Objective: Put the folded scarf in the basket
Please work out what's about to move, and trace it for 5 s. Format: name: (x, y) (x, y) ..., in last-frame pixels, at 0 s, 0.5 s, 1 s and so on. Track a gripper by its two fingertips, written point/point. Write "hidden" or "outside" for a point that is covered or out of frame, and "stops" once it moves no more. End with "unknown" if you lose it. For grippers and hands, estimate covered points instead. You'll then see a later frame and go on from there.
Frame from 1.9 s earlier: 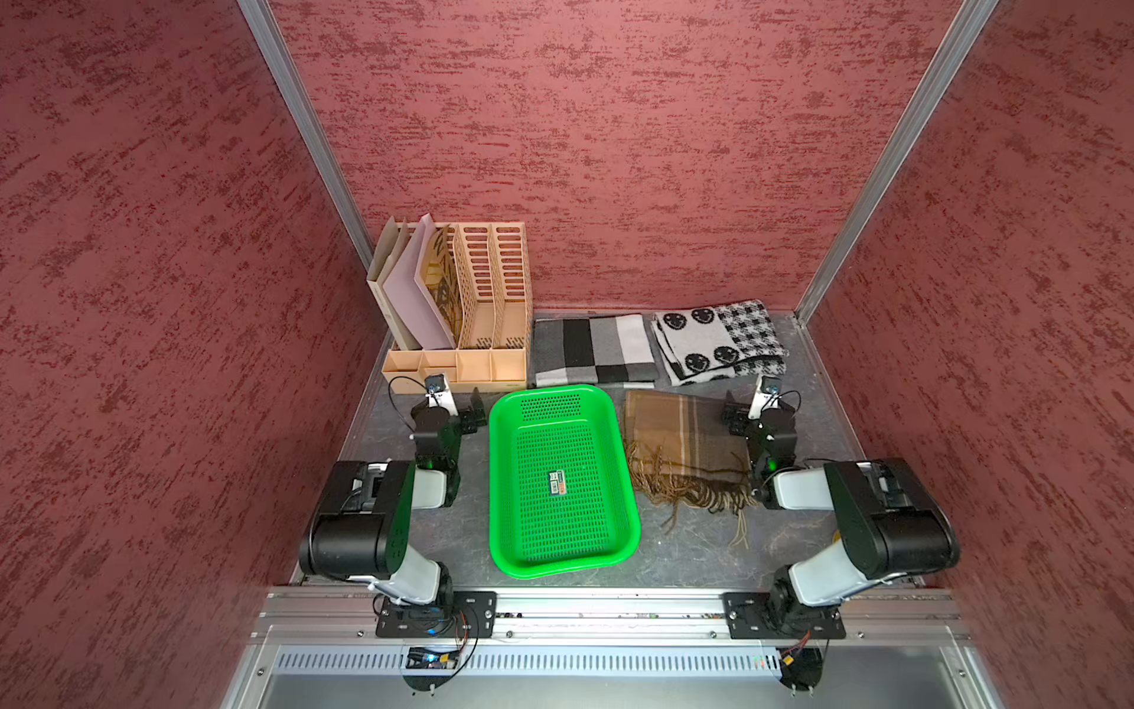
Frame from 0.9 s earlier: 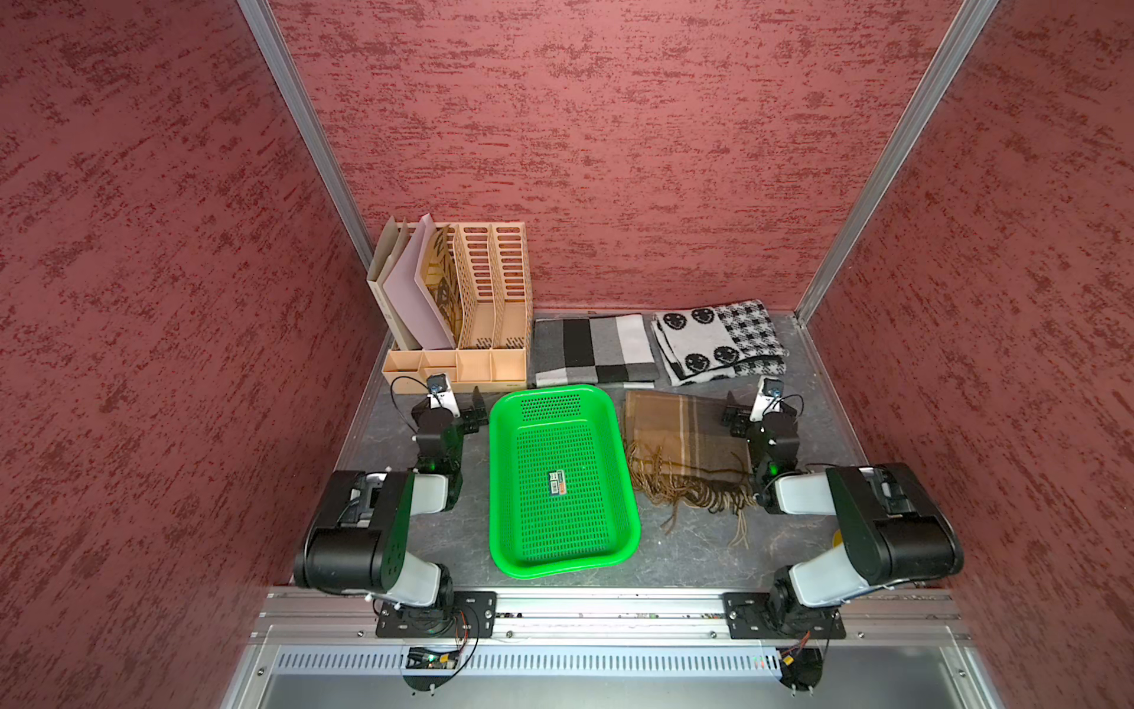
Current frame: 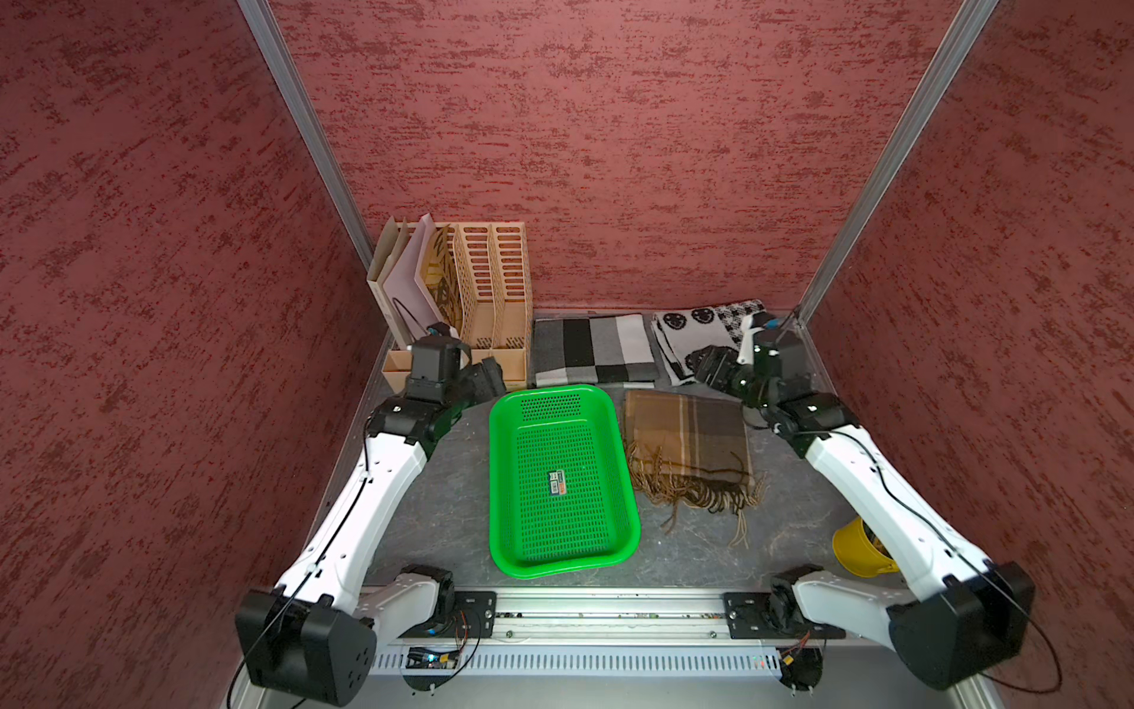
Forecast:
green plastic basket: (560, 479) (560, 479) (555, 470) (522, 470) (507, 472) (512, 476) (513, 477) (510, 476) (499, 473) (482, 468) (482, 468)
robot's left gripper: (459, 382)/(499, 368) (477, 441)/(502, 434) (478, 448)/(483, 445) (433, 497)/(436, 492) (440, 517)/(442, 509) (434, 507)/(449, 473) (602, 419)/(632, 413) (630, 462)/(654, 461) (606, 445)/(627, 443) (631, 416)/(663, 414) (619, 434)/(649, 431)
robot's right gripper: (693, 354)/(724, 366) (642, 427)/(673, 430) (634, 434)/(664, 437) (605, 460)/(640, 464) (604, 461)/(639, 469) (662, 421)/(696, 433) (736, 410)/(766, 431) (744, 409)/(775, 432) (741, 419)/(773, 441) (746, 420)/(779, 442) (740, 427)/(772, 448)

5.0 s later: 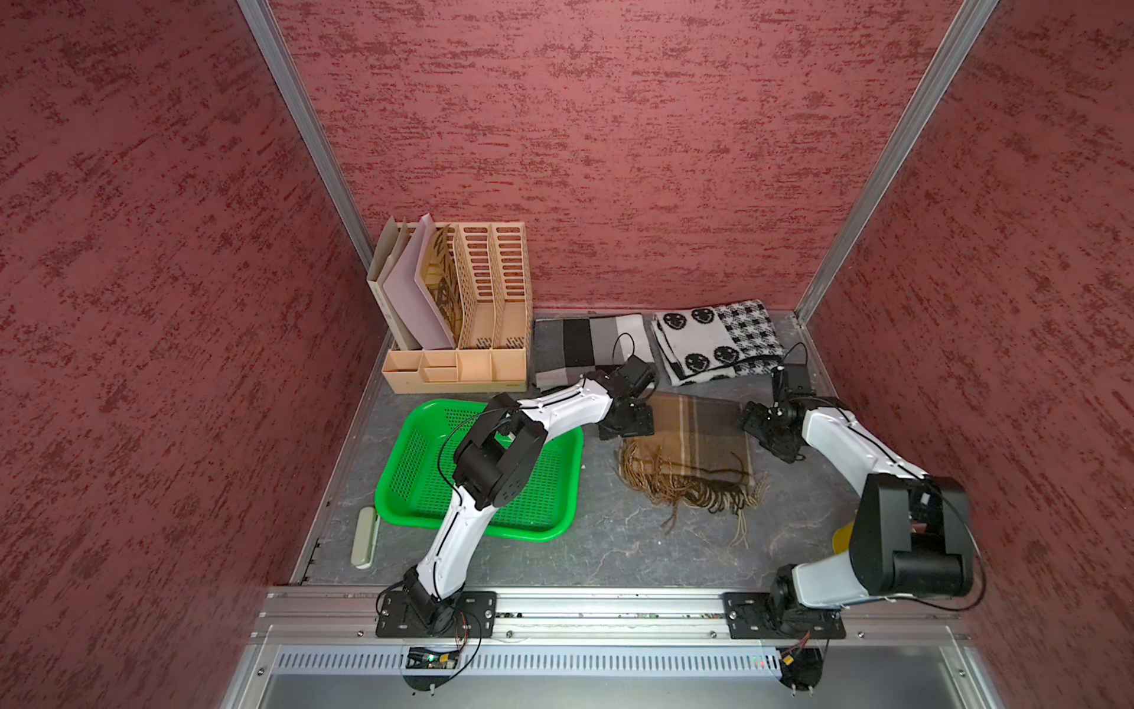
brown fringed scarf: (687, 448) (687, 448) (689, 448) (686, 448) (677, 439) (616, 400) (509, 404) (489, 448) (477, 447) (480, 463) (485, 473)
robot's left gripper: (619, 434)/(649, 431) (638, 436)/(654, 431) (645, 437)/(653, 435) (649, 437)/(650, 437) (645, 413)/(647, 412) (578, 374)/(580, 373) (467, 379)/(469, 378) (446, 433)/(448, 431) (438, 428)/(440, 427) (441, 442)/(443, 441) (440, 466)/(442, 464)
robot's right gripper: (740, 427)/(772, 448) (732, 441)/(759, 459) (720, 443)/(743, 459) (720, 448)/(721, 449) (713, 437)/(714, 438) (657, 394)/(658, 395) (549, 389)/(551, 389) (517, 431)/(519, 431) (506, 427)/(508, 427) (520, 465)/(522, 465) (523, 467)/(525, 467)

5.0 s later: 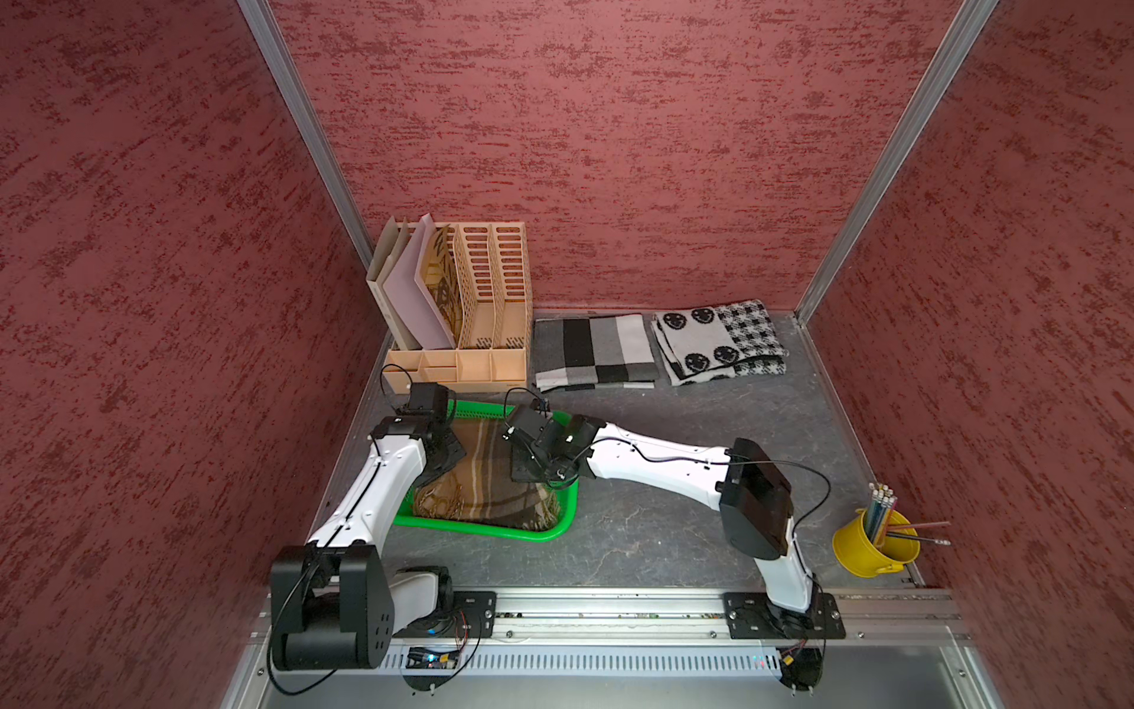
robot's left gripper: (440, 466)/(442, 465) (442, 465)/(444, 464) (427, 469)/(446, 458) (429, 465)/(441, 459) (428, 462)/(439, 457) (443, 430)/(457, 422) (465, 434)/(478, 426) (504, 405)/(521, 396) (585, 410)/(603, 405) stops
robot's right gripper: (523, 468)/(525, 468) (525, 473)/(527, 473) (532, 479)/(533, 480) (532, 482)/(543, 484) (544, 464)/(563, 468) (545, 475)/(547, 475) (537, 482)/(546, 483) (625, 378)/(650, 389) (687, 349)/(714, 360) (659, 362)/(694, 357) (671, 370)/(699, 361)

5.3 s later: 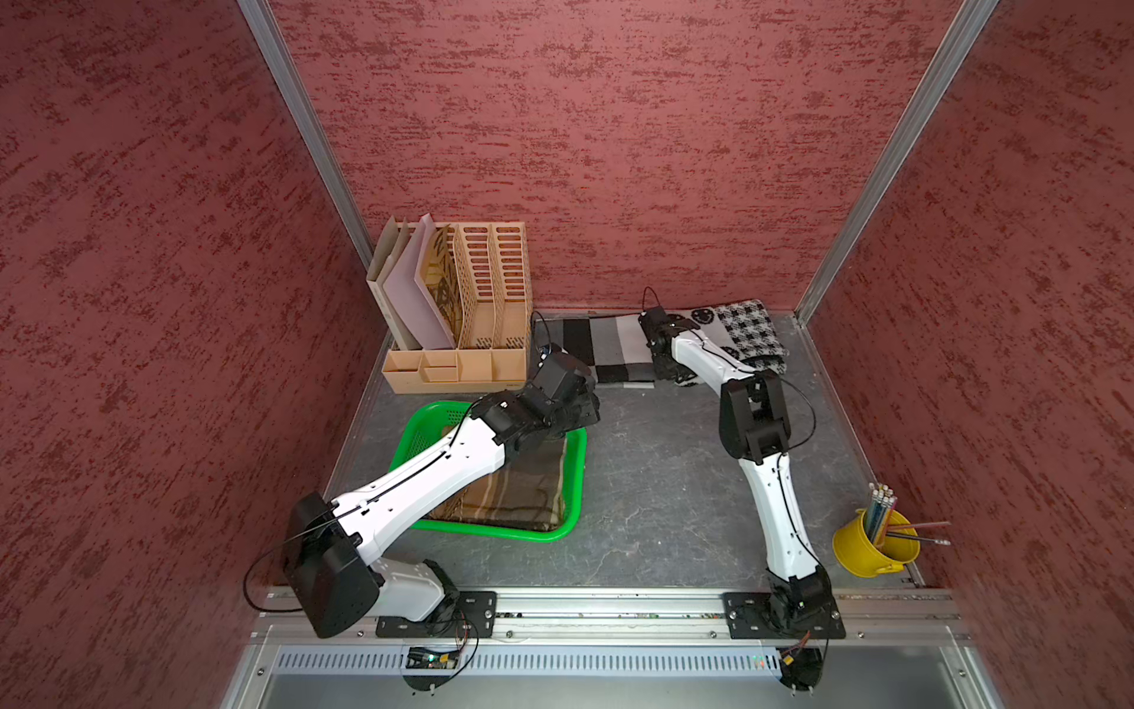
smiley and houndstooth scarf: (719, 342) (730, 379) (721, 440) (707, 454) (696, 460) (684, 462) (673, 463) stops
robot's left gripper: (579, 407)/(597, 401) (590, 412)/(607, 406) (590, 455)/(619, 446) (599, 447)/(627, 438) (586, 433)/(608, 425) (541, 443)/(570, 429) (543, 441)/(571, 428) (585, 446)/(618, 437) (604, 464)/(642, 460) (597, 462)/(636, 457) (611, 462)/(636, 459)
robot's right gripper: (683, 371)/(692, 368) (705, 421)/(707, 420) (670, 483)/(673, 483) (664, 481)/(665, 481) (638, 482)/(640, 482) (623, 477)/(625, 477) (603, 479)/(630, 481) (692, 414)/(732, 435) (737, 434)/(772, 464) (729, 439)/(764, 469) (722, 453)/(753, 478)

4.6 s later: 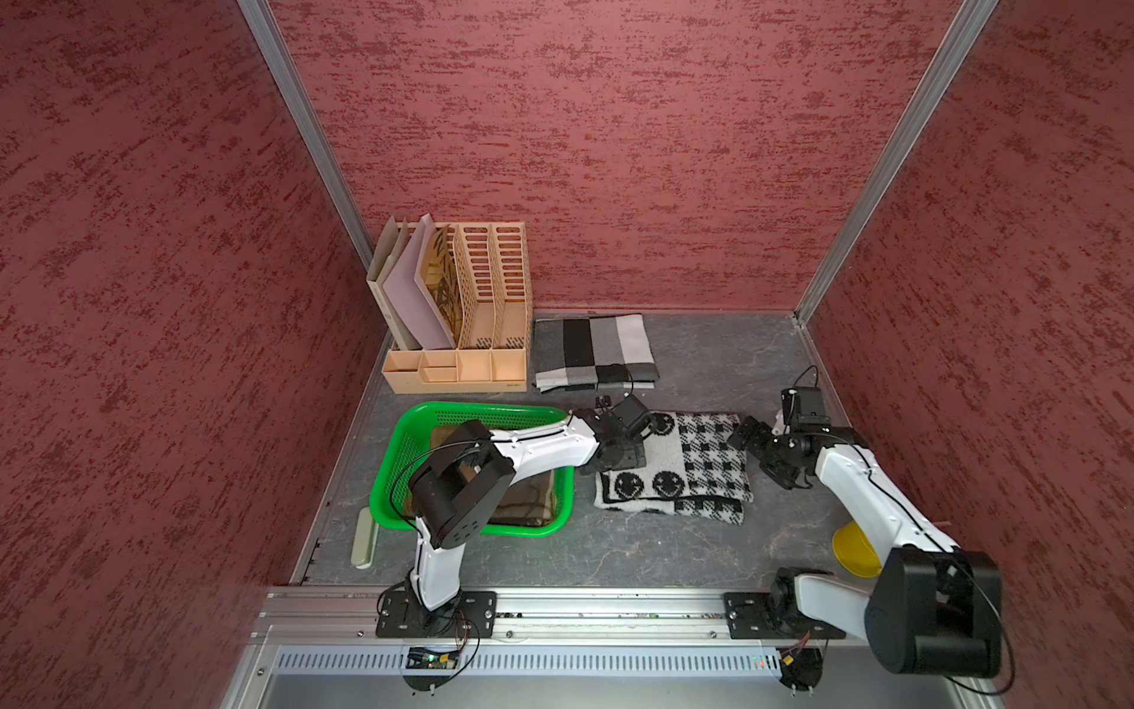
smiley and houndstooth scarf: (672, 463) (672, 463) (673, 463) (673, 462) (672, 459) (655, 428) (546, 439) (487, 458) (482, 464) stops
robot's left gripper: (597, 462)/(636, 457) (613, 461)/(636, 458) (628, 458)/(631, 458) (628, 456)/(632, 455) (629, 452)/(632, 451) (615, 417)/(619, 416) (501, 412)/(505, 410) (438, 453)/(442, 450) stops
robot's right gripper: (729, 439)/(763, 469) (721, 455)/(751, 480) (717, 457)/(748, 482) (712, 459)/(729, 472) (714, 457)/(716, 459) (695, 424)/(697, 425) (586, 428)/(589, 429) (523, 450)/(526, 451) (521, 456)/(524, 457) (521, 461)/(523, 462) (523, 465)/(528, 466)

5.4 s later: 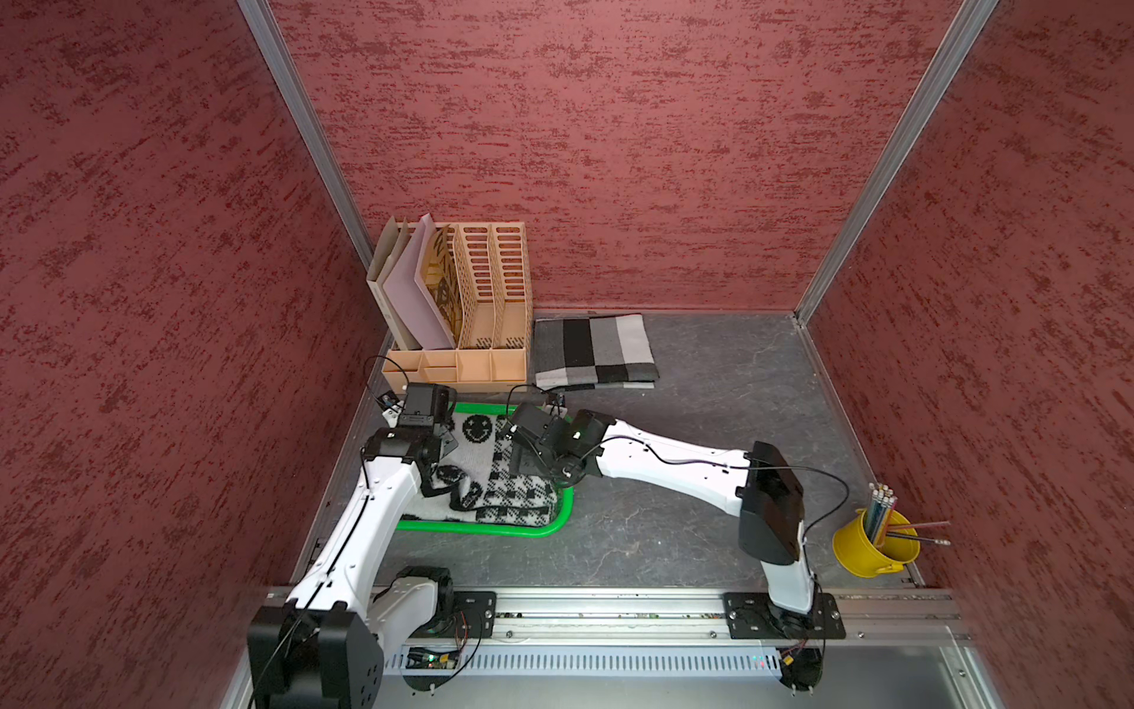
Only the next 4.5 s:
black and grey checked scarf: (594, 351) (594, 351) (594, 351) (594, 351) (594, 351) (594, 352) (607, 370) (635, 405) (664, 439) (678, 452)
robot's left gripper: (411, 457)/(436, 439) (424, 444)/(442, 430) (432, 477)/(445, 464) (425, 453)/(441, 438) (471, 419)/(490, 405) (503, 417)/(522, 405) (501, 422)/(520, 410) (518, 426)/(539, 414) (582, 439)/(608, 432) (606, 459)/(635, 454)
robot's right gripper: (518, 459)/(555, 464) (528, 456)/(542, 457) (525, 487)/(538, 488) (529, 448)/(555, 451) (611, 374)/(628, 379) (591, 357)/(613, 356) (608, 387)/(627, 383) (650, 438)/(671, 435) (681, 478)/(702, 480) (695, 473)/(725, 482)

